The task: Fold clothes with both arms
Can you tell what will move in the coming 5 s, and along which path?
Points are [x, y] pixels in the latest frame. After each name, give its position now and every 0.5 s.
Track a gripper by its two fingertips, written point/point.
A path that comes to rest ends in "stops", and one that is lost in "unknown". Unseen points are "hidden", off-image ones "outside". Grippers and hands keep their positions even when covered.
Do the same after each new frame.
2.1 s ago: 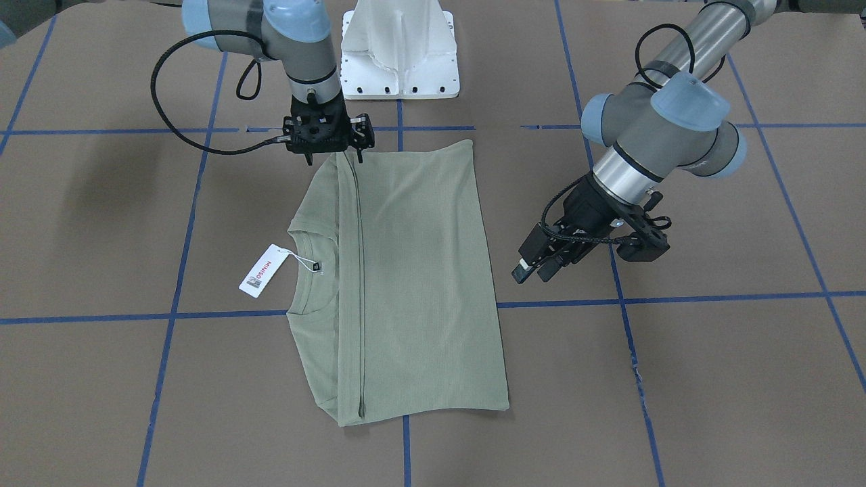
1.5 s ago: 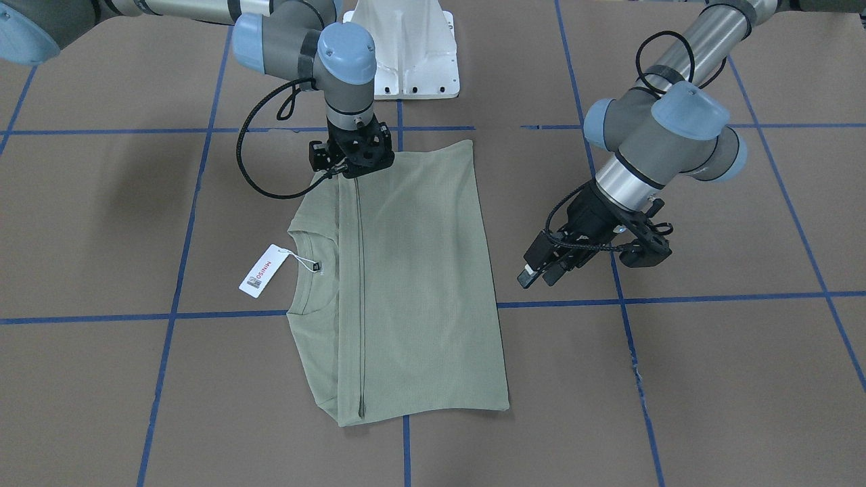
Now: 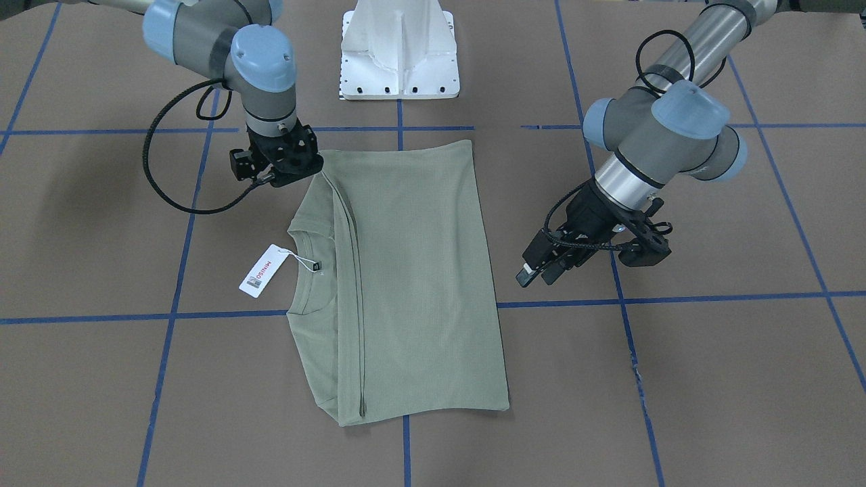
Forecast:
robot's left gripper: [544, 282]/[520, 284] [545, 282]/[522, 283] [547, 282]/[523, 284] [548, 280]/[525, 281] [547, 275]/[523, 276] [553, 273]/[530, 274] [555, 273]/[532, 274] [567, 275]/[544, 276] [574, 273]/[551, 274] stops
robot's right gripper: [304, 172]/[262, 187] [355, 197]/[313, 212] [345, 209]/[304, 222] [278, 209]/[233, 224] [305, 220]/[257, 235] [351, 267]/[303, 280] [323, 303]/[275, 318] [278, 317]/[224, 335] [320, 257]/[267, 262] [358, 201]/[315, 190] [349, 187]/[314, 171]

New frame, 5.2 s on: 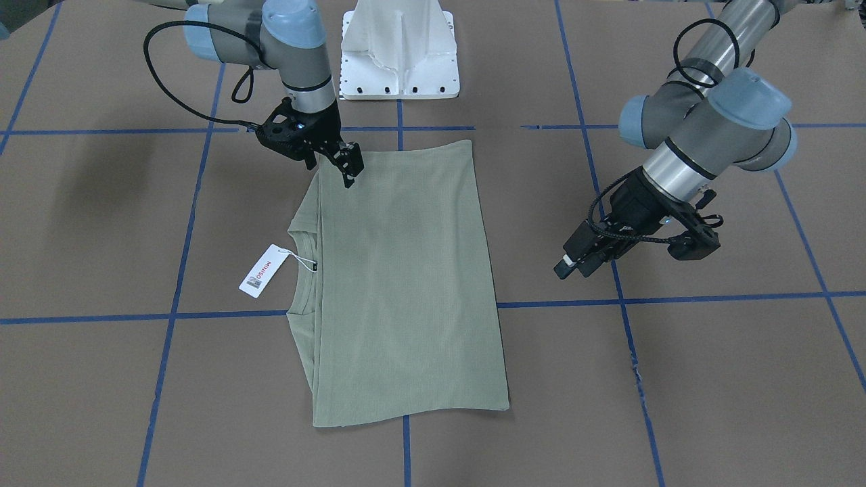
robot's left gripper: [580, 274]/[558, 275] [580, 274]/[558, 275] [581, 274]/[558, 275] [581, 273]/[558, 274] [581, 274]/[559, 274] [582, 274]/[559, 275] [578, 270]/[556, 271] [529, 228]/[510, 229] [492, 187]/[471, 191] [475, 165]/[455, 172] [470, 158]/[451, 164]
robot's right gripper: [352, 182]/[318, 166] [353, 178]/[320, 163] [350, 178]/[319, 163] [346, 178]/[320, 165] [342, 177]/[323, 169] [331, 175]/[329, 173] [330, 168]/[327, 167] stops

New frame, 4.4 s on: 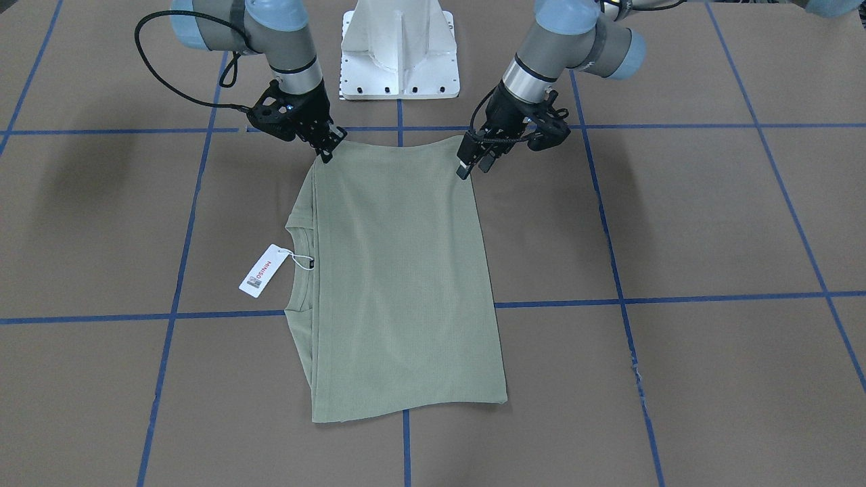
green T-shirt with white tag: [396, 279] [396, 279] [396, 278] [396, 278] [396, 274] [396, 252] [395, 230] [393, 231] [390, 242] [391, 253] [393, 262]
robot's left gripper: [477, 168]/[457, 174] [471, 159]/[452, 166] [468, 154]/[450, 161] [464, 150]/[449, 156] [455, 152]/[454, 152] [465, 146]/[464, 146] [452, 101]/[451, 101] [446, 74]/[445, 75] [457, 139]/[455, 140] [479, 227]/[478, 228] [486, 280]/[484, 280]
robot's right gripper: [327, 163]/[325, 162] [328, 162]/[326, 161] [330, 159]/[327, 159] [330, 159]/[328, 158] [331, 158]/[329, 157] [332, 155]/[329, 154] [334, 114]/[332, 113] [323, 89]/[321, 88] [321, 151]/[319, 150] [320, 240]/[318, 239] [326, 290]/[324, 289]

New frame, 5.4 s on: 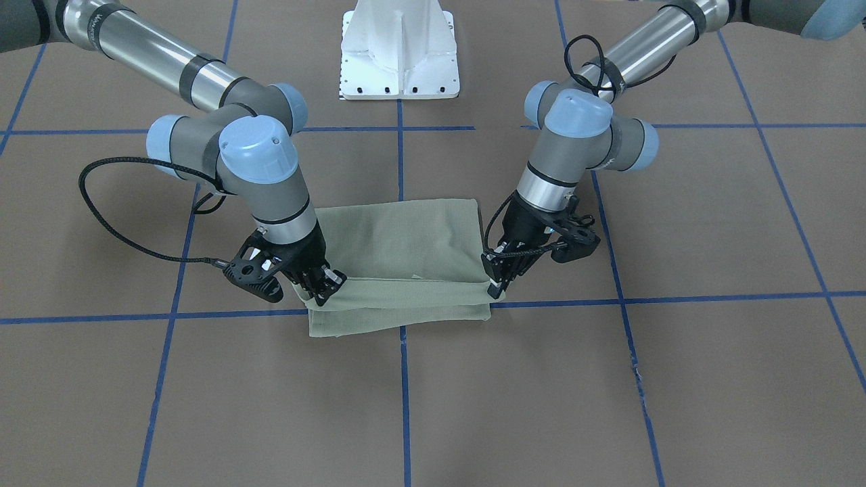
robot's left gripper: [519, 316]/[509, 319] [547, 322]/[525, 327] [643, 302]/[618, 300] [803, 247]/[773, 240] outside/[862, 192] outside/[858, 166] outside/[856, 157] outside/[856, 159] outside/[858, 154] outside/[861, 143] outside/[859, 144]
robot's right gripper: [308, 326]/[293, 322] [258, 356]/[209, 348] [132, 366]/[75, 362] outside outside outside outside outside outside outside outside

